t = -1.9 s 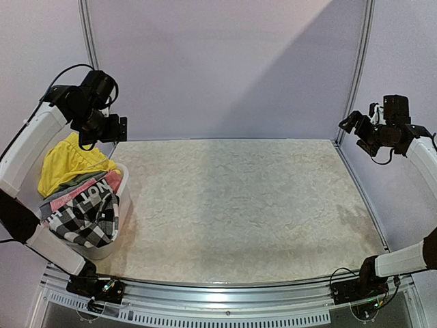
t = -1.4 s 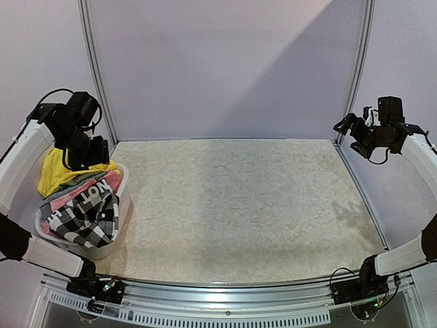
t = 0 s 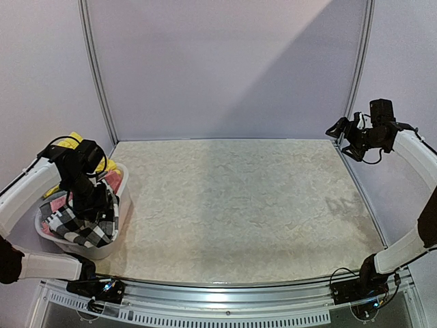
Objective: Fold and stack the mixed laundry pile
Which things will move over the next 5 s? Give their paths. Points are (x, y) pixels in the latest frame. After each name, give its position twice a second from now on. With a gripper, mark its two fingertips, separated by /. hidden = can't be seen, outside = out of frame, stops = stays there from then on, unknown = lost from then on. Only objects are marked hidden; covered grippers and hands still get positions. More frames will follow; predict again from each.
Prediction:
black and white checkered shirt: (87, 215) (90, 200) (110, 179) (157, 147) (208, 138) (238, 156) (238, 169) (237, 171) (237, 172) (239, 168) (249, 151)
robot's left gripper: (100, 215)/(107, 213) (100, 180)/(100, 180) (108, 127)/(108, 127) (153, 53)/(153, 53) (203, 45)/(203, 45) (226, 77)/(226, 77) (236, 92)/(236, 92) (233, 96)/(233, 96) (238, 100)/(238, 100) (236, 106)/(240, 101) (190, 139)/(208, 133)
robot's right gripper: (327, 132)/(342, 150) (329, 128)/(344, 146) (328, 113)/(341, 130) (317, 89)/(328, 103) (277, 88)/(282, 93) (238, 98)/(251, 95) (219, 112)/(241, 108) (232, 122)/(257, 119) (223, 129)/(246, 127) (232, 124)/(233, 124) (248, 73)/(248, 73)

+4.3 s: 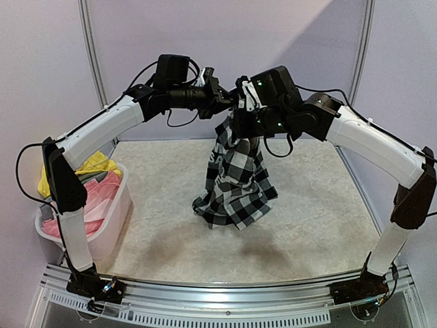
black and white checkered shirt: (236, 174) (246, 156) (251, 147) (252, 144) (253, 141) (251, 138) (238, 127) (221, 108) (219, 129) (260, 185) (283, 205)
robot's left gripper: (239, 102)/(239, 102) (209, 119)/(227, 109) (187, 188)/(204, 192) (218, 183)/(232, 191) (234, 170)/(243, 175) (239, 169)/(239, 169) (174, 96)/(174, 96) (118, 30)/(118, 30) outside (204, 110)/(217, 116) (201, 138)/(219, 147)
robot's right gripper: (231, 126)/(234, 125) (237, 101)/(237, 101) (255, 42)/(256, 42) (252, 46)/(253, 46) (253, 48)/(253, 48) (256, 48)/(257, 48) (286, 29)/(286, 29) (282, 1)/(283, 1) outside (315, 110)/(322, 114) (315, 146)/(334, 158)

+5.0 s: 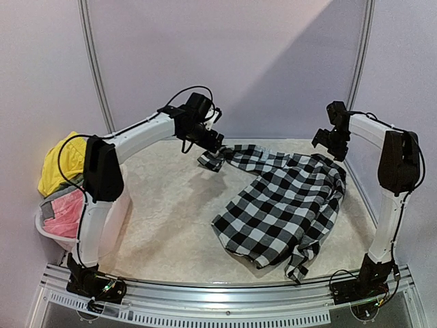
black and white checkered shirt: (283, 205) (283, 205) (283, 205) (277, 204) (249, 201) (231, 199) stops
robot's left gripper: (201, 139)/(220, 148) (205, 193)/(221, 203) (214, 211)/(224, 217) (217, 215)/(217, 215) (180, 164)/(180, 164) (158, 154)/(178, 161) (156, 169)/(176, 179) (173, 199)/(192, 213) (188, 212)/(205, 227) (188, 213)/(205, 227) (183, 216)/(201, 227)
robot's right gripper: (316, 147)/(334, 158) (313, 165)/(333, 175) (316, 174)/(337, 185) (318, 174)/(338, 185) (318, 174)/(338, 185) (310, 176)/(330, 187) (286, 189)/(306, 197) (281, 195)/(301, 200) (276, 224)/(294, 219) (274, 252)/(287, 237) (260, 264)/(274, 247)

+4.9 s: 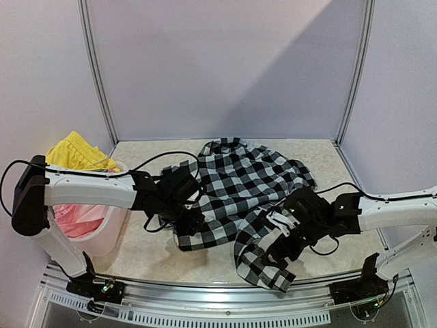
black and white checkered shirt: (231, 200) (231, 200) (231, 200) (231, 200) (232, 199) (233, 198) (240, 200) (245, 200) (245, 199) (241, 200) (233, 195)
robot's left gripper: (183, 216)/(201, 227) (177, 218)/(194, 227) (171, 221)/(188, 230) (171, 222)/(188, 229) (172, 222)/(188, 230) (181, 225)/(195, 239) (187, 239)/(196, 255) (187, 245)/(187, 245) (172, 235)/(172, 235) (171, 246)/(171, 246) (166, 234)/(166, 234)
robot's right gripper: (262, 264)/(276, 247) (240, 255)/(253, 241) (234, 260)/(246, 253) (235, 257)/(243, 254) (241, 255)/(241, 254) (262, 236)/(262, 236) (300, 241)/(300, 241) (322, 253)/(322, 253) (318, 251)/(318, 251) (307, 234)/(307, 234) (284, 188)/(284, 188)

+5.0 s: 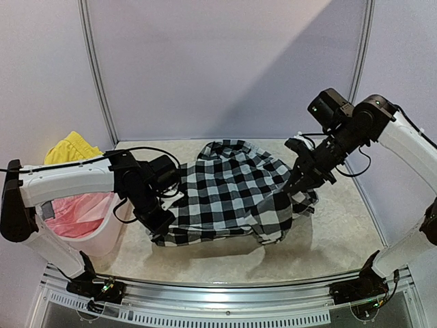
robot's left gripper: (167, 234)/(167, 234) (167, 233)/(167, 233) (170, 228)/(170, 228) (171, 220)/(171, 220) (161, 217)/(166, 217) (158, 189)/(166, 190) (194, 178)/(205, 181) (221, 177)/(232, 181) (242, 183)/(252, 188) (251, 198)/(259, 202) (249, 203)/(255, 207)
robot's right gripper: (285, 191)/(286, 192) (273, 156)/(273, 156) (267, 148)/(268, 149) (263, 153)/(263, 153) (263, 159)/(263, 159) (261, 160)/(261, 160) (256, 155)/(257, 156) (276, 149)/(286, 154) (270, 177)/(275, 179) (281, 193)/(286, 195) (282, 196)/(286, 198)

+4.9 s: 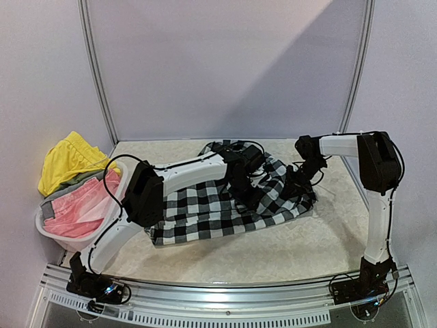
robot's left gripper: (249, 203)/(256, 208) (248, 202)/(249, 203) (241, 186)/(241, 186) (211, 193)/(211, 193) (195, 202)/(196, 203) (193, 206)/(193, 207) (184, 214)/(184, 215) (168, 211)/(176, 222) (162, 202)/(185, 209) (182, 221)/(198, 228) (186, 227)/(200, 235)
robot's right gripper: (282, 196)/(286, 198) (282, 197)/(286, 199) (282, 196)/(286, 198) (283, 197)/(287, 199) (283, 197)/(289, 199) (290, 193)/(302, 197) (289, 186)/(300, 191) (283, 182)/(294, 189) (265, 189)/(273, 193) (266, 203)/(272, 205) (271, 216)/(276, 218)

